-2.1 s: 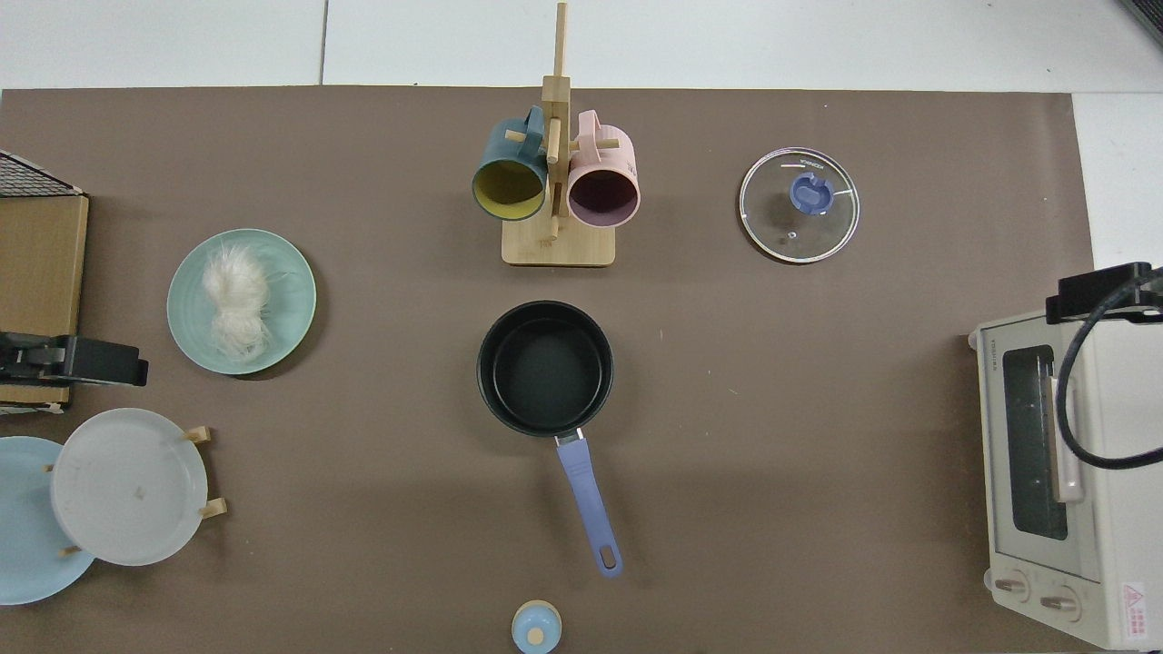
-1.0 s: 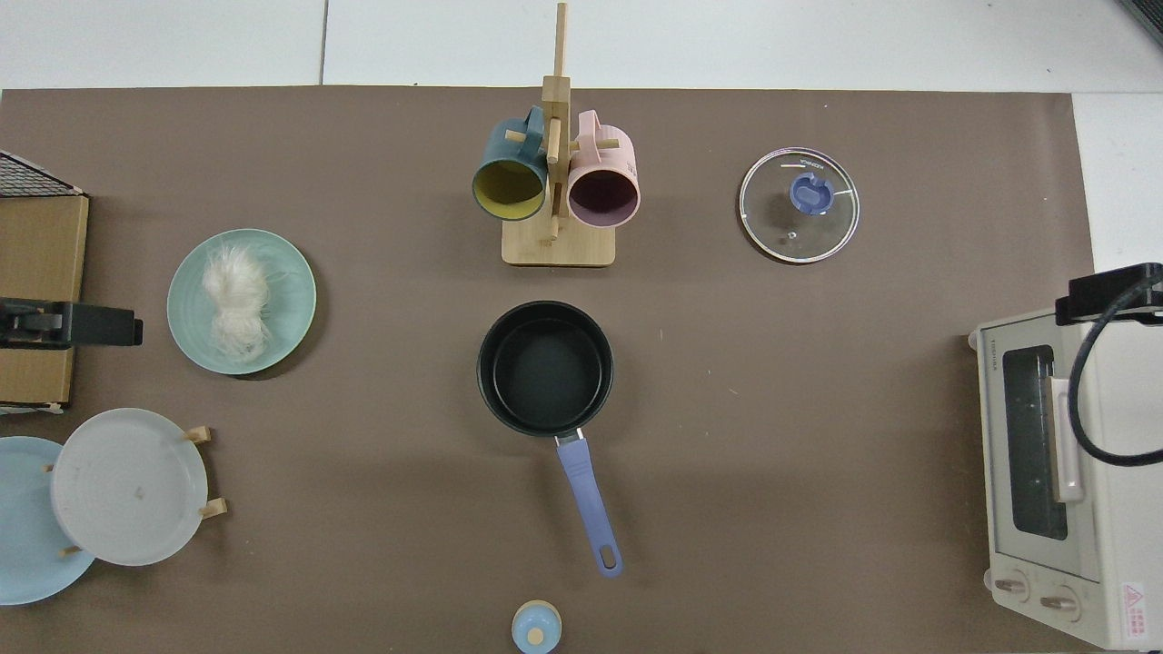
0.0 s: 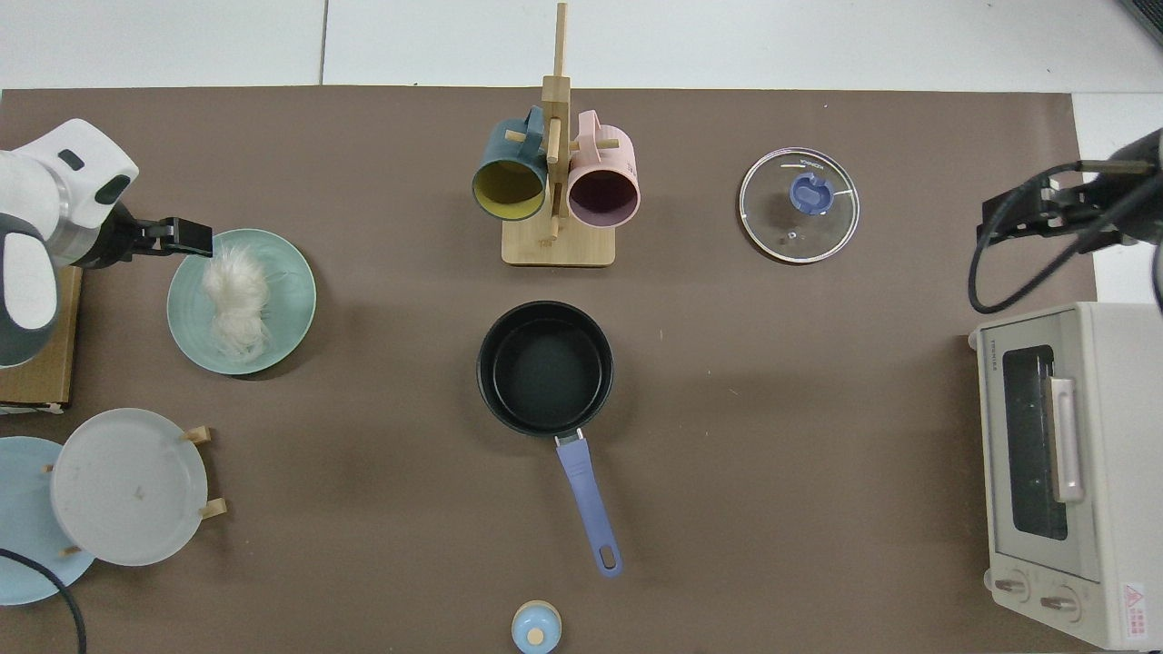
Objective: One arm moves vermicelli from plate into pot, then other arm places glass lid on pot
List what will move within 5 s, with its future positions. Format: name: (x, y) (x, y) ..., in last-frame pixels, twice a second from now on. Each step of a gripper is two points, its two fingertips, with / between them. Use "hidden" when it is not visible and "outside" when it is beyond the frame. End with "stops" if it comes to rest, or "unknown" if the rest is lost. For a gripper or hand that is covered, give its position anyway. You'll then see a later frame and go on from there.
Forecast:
white vermicelli bundle: (236, 303) (236, 303) (236, 303) (225, 305) (261, 310) (487, 363) (538, 388) (548, 386) (547, 379) stops
glass lid with blue knob: (798, 205) (798, 205) (798, 205) (798, 205) (798, 205) (798, 205) (805, 184) (844, 192) (850, 212) (813, 234) (697, 296)
robot's left gripper: (208, 250)/(133, 254) (260, 275)/(195, 281) (268, 284)/(204, 289) (253, 281)/(223, 284) (275, 265)/(238, 275) (489, 312)/(456, 325) (544, 346)/(514, 357) (562, 362)/(535, 371) (554, 328)/(487, 345) (417, 286)/(335, 302) (161, 307)/(64, 312)
robot's right gripper: (1079, 243)/(985, 237) (943, 192)/(867, 191) (871, 178)/(804, 179) (850, 186)/(787, 188) (843, 192)/(782, 194) (833, 192)/(791, 194) (840, 173)/(795, 174) (892, 181)/(840, 181) (921, 197)/(865, 197) (857, 220)/(800, 217) (748, 289)/(689, 285)

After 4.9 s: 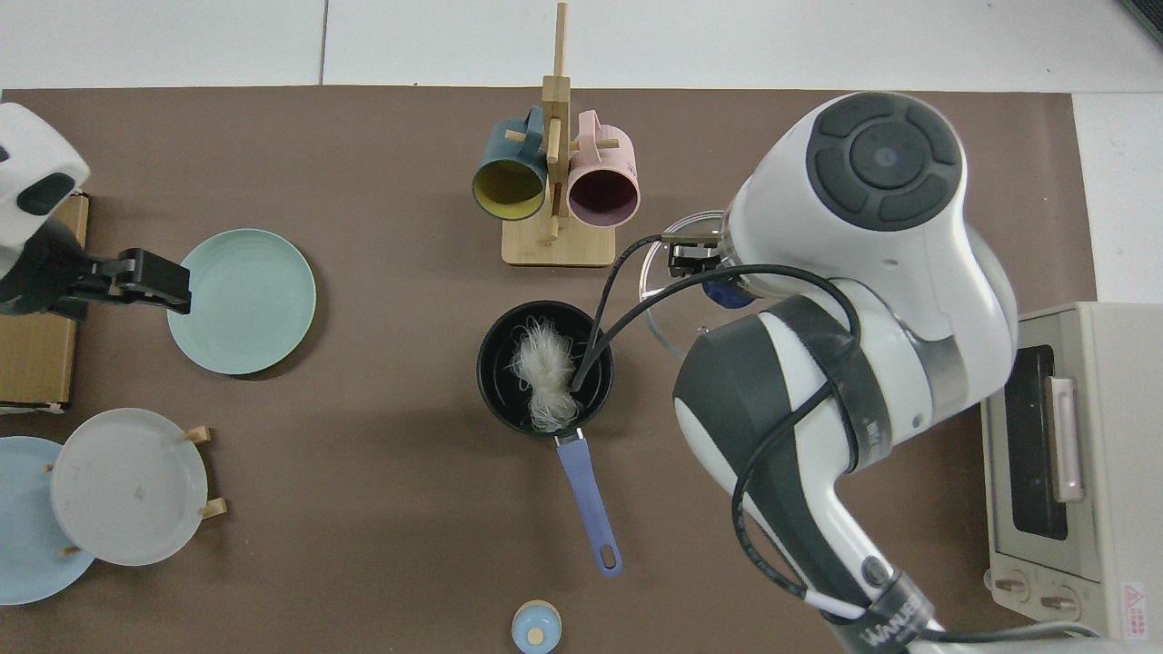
glass lid with blue knob: (714, 287) (587, 356) (556, 369) hidden hidden hidden hidden hidden (543, 369) stops
robot's right gripper: (760, 280)/(701, 275) (664, 333)/(607, 329) (583, 349)/(530, 345) (565, 354)/(514, 352) (572, 358)/(522, 357) (568, 358)/(518, 357) (569, 358)/(520, 358) (579, 356)/(511, 355) (619, 315)/(539, 307) (813, 252)/(719, 241) (999, 218)/(903, 211)

